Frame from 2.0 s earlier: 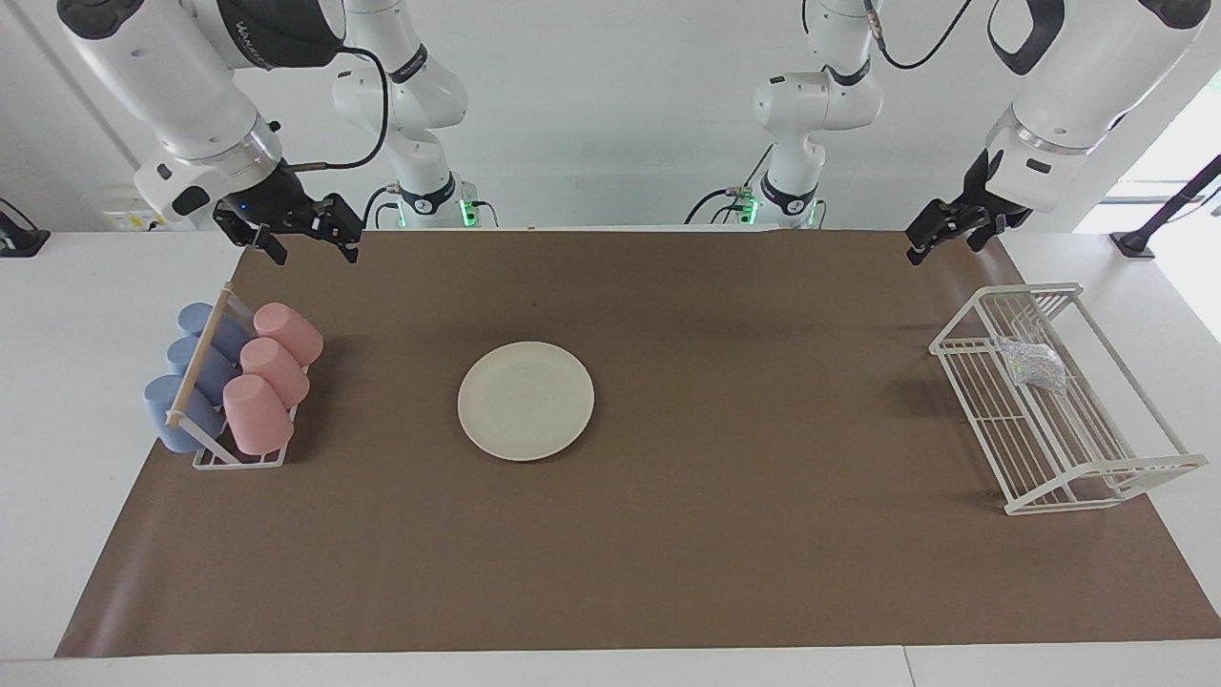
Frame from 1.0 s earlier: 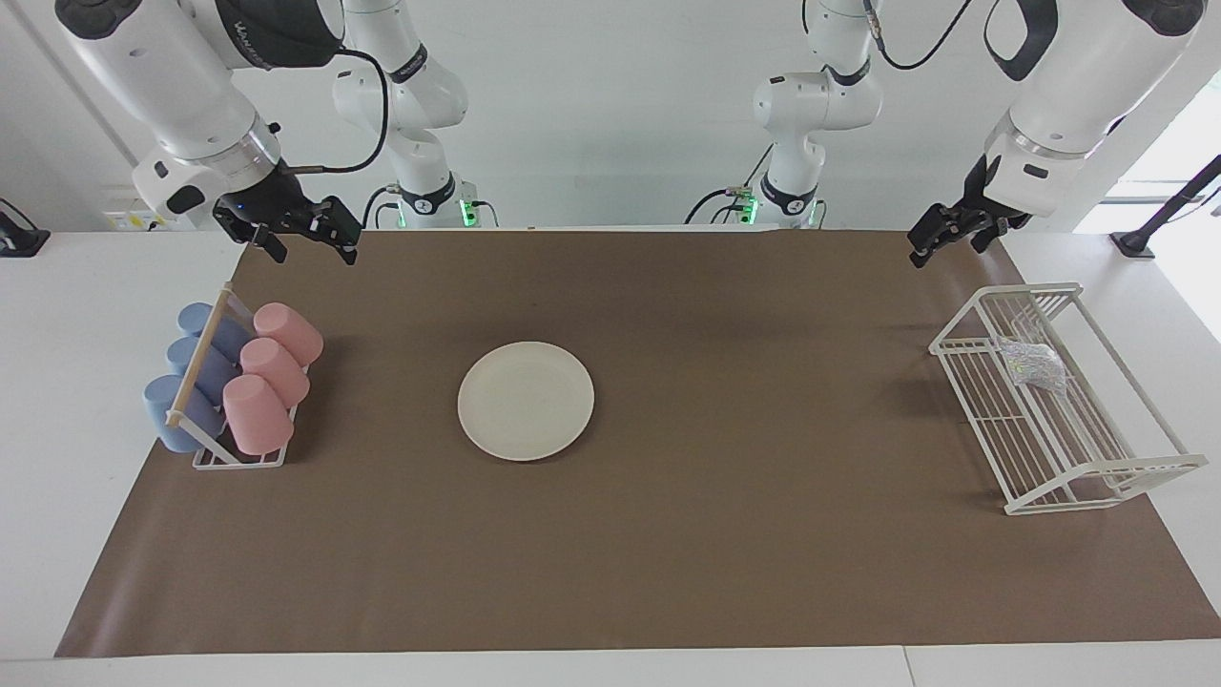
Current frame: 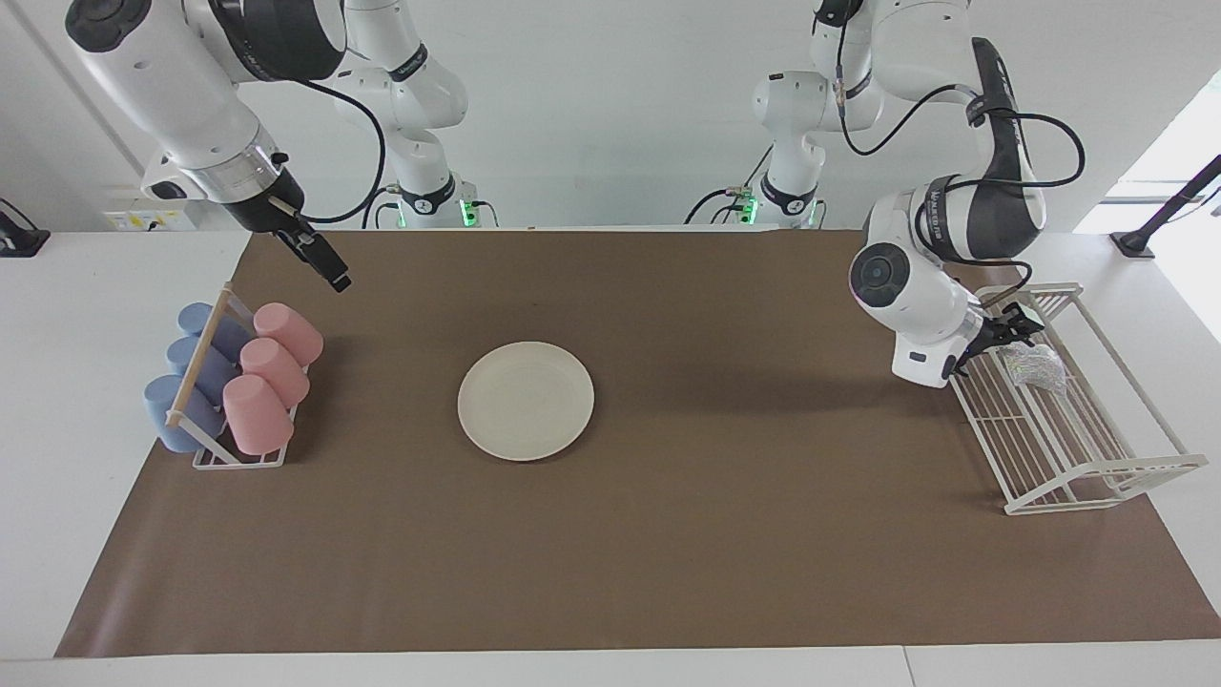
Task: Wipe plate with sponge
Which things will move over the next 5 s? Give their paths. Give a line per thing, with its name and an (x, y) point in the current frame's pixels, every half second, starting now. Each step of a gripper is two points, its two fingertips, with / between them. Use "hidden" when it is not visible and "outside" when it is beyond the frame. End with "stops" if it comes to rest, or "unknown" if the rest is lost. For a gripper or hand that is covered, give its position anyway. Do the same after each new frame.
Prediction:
silver mesh sponge: (1032, 365) (1032, 365) (1036, 366) (1038, 366) (984, 353) (912, 324) (823, 279) (777, 251) (740, 246) (724, 232) (711, 225)
robot's left gripper: (966, 369)/(1026, 340) (987, 377)/(1047, 352) (1011, 370)/(1028, 364) (1019, 367)/(1024, 366) (969, 344)/(973, 342) (905, 310)/(908, 309) (834, 272)/(835, 272) (802, 245)/(801, 246) (763, 241)/(762, 243) (750, 228)/(749, 231) (728, 218)/(727, 221)
robot's right gripper: (304, 254)/(343, 286) (360, 239)/(373, 286) (381, 236)/(393, 283) (447, 238)/(454, 284) (489, 244)/(498, 289) (504, 241)/(518, 289) (553, 264)/(570, 315) (554, 263)/(571, 314) (559, 261)/(577, 311) (607, 238)/(621, 287) (676, 196)/(691, 241)

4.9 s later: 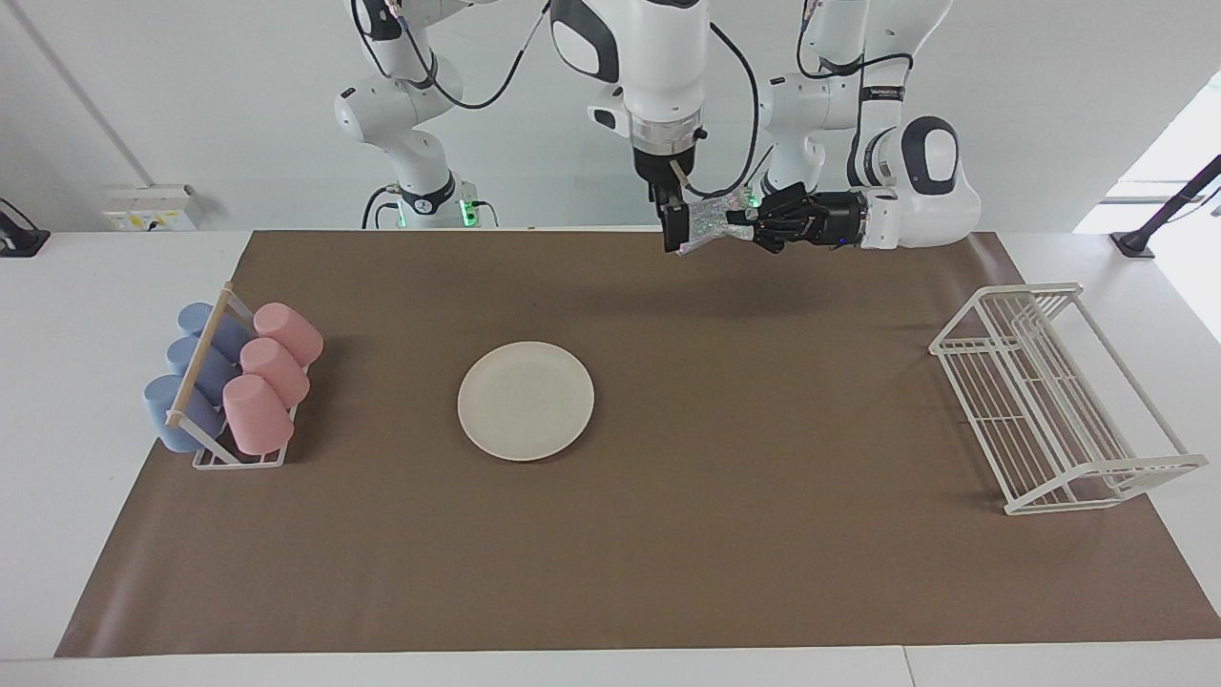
silver mesh sponge: (714, 225) (706, 223) (704, 223) (705, 225) (700, 231) (638, 284) (592, 334) (557, 367) (533, 381) (510, 395) (524, 391)
robot's left gripper: (732, 220)/(730, 222) (726, 217)/(725, 220) (726, 217)/(725, 220) (726, 217)/(725, 220) (733, 207)/(725, 229) (745, 197)/(729, 238) (742, 208)/(733, 247) (753, 253)/(757, 283) (760, 281)/(785, 299) (760, 300)/(794, 311) (776, 307)/(809, 312)
robot's right gripper: (654, 203)/(669, 250) (692, 195)/(708, 238) (696, 208)/(711, 248) (701, 232)/(704, 240) (698, 236)/(700, 242) (641, 281)/(643, 286) (576, 366)/(578, 371) (535, 382)/(538, 387) (529, 399)/(532, 403) (507, 408)/(510, 412) (545, 396)/(548, 400)

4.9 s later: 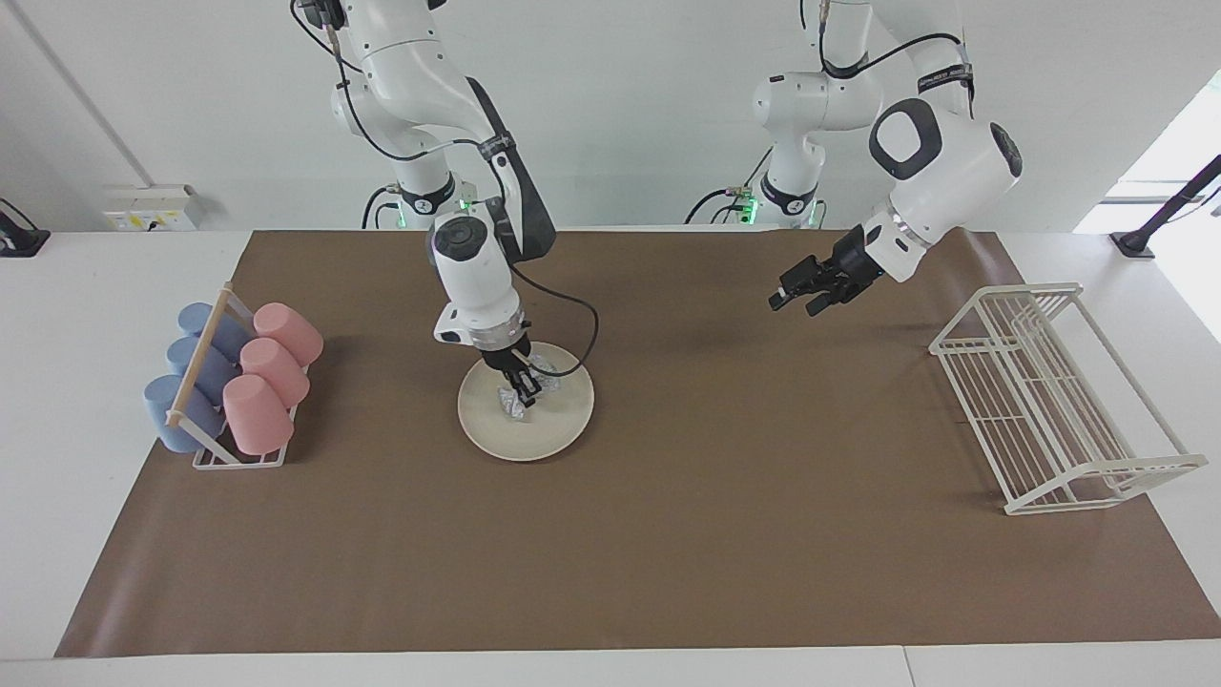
silver mesh sponge: (527, 389) (512, 398) (500, 405) (517, 399) (557, 385) (562, 317) (566, 251) (571, 220) (575, 227) stops
robot's left gripper: (775, 307)/(808, 312) (781, 308)/(816, 312) (781, 309)/(816, 313) (781, 309)/(817, 313) (781, 309)/(817, 313) (782, 309)/(817, 313) (769, 295)/(796, 302) (721, 224)/(734, 251) (636, 175)/(652, 220) (594, 172)/(613, 217) (588, 190)/(608, 233)
robot's right gripper: (538, 398)/(542, 402) (545, 396)/(548, 400) (499, 414)/(503, 418) (542, 404)/(545, 408) (563, 395)/(566, 399) (559, 336)/(562, 341) (570, 250)/(572, 255) (567, 232)/(569, 237) (576, 247)/(578, 252) stops

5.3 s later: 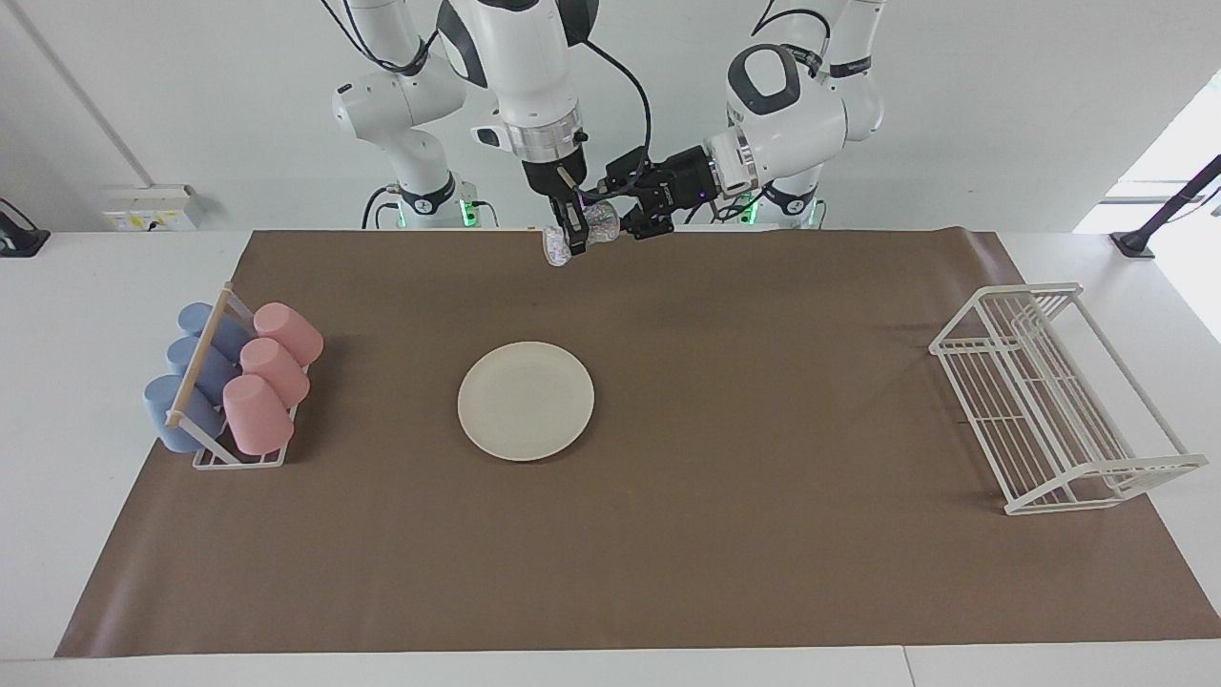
silver mesh sponge: (580, 231) (580, 235) (586, 245) (604, 267) (660, 288) (733, 295) (820, 293) (903, 280) (986, 300) (1025, 331) (1041, 366)
robot's left gripper: (586, 204)/(596, 226) (593, 215)/(594, 218) (595, 217)/(596, 220) (614, 237)/(616, 239) (667, 263)/(670, 264) (743, 275)/(747, 275) (828, 270)/(832, 269) (895, 256)/(899, 255) (961, 276)/(965, 274) (1009, 318)/(1013, 316) (1022, 352)/(1026, 351)
robot's right gripper: (576, 247)/(579, 252) (578, 247)/(581, 252) (554, 235)/(570, 270) (438, 236)/(480, 262) (335, 249)/(394, 255) (313, 238)/(381, 234) (296, 239)/(365, 233) (295, 248)/(363, 240) (281, 245)/(349, 239) (277, 244)/(345, 239) (268, 243)/(336, 240)

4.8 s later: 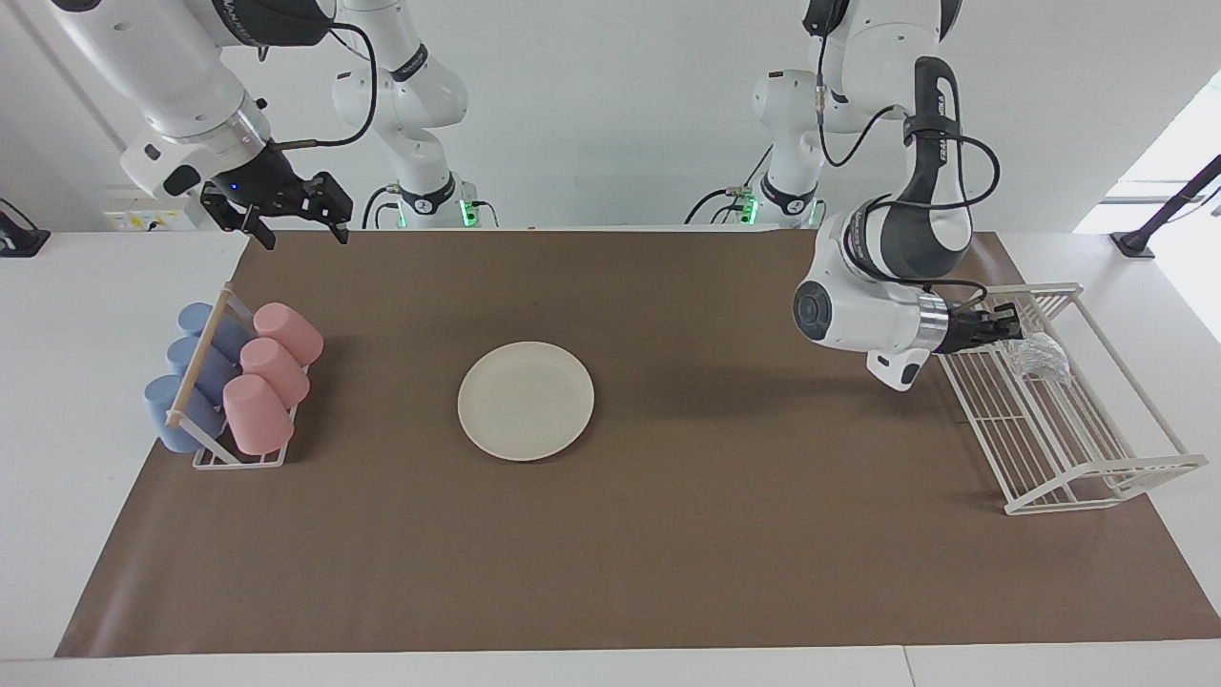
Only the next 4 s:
silver mesh sponge: (1040, 357) (1043, 379) stops
robot's left gripper: (1020, 348)/(1024, 347) (1023, 356)/(1027, 355) (1021, 359)/(1033, 356) (991, 364)/(1050, 350) (970, 368)/(1034, 351) (949, 325)/(1012, 301) (919, 274)/(975, 259) (917, 245)/(980, 240) (913, 252)/(973, 244)

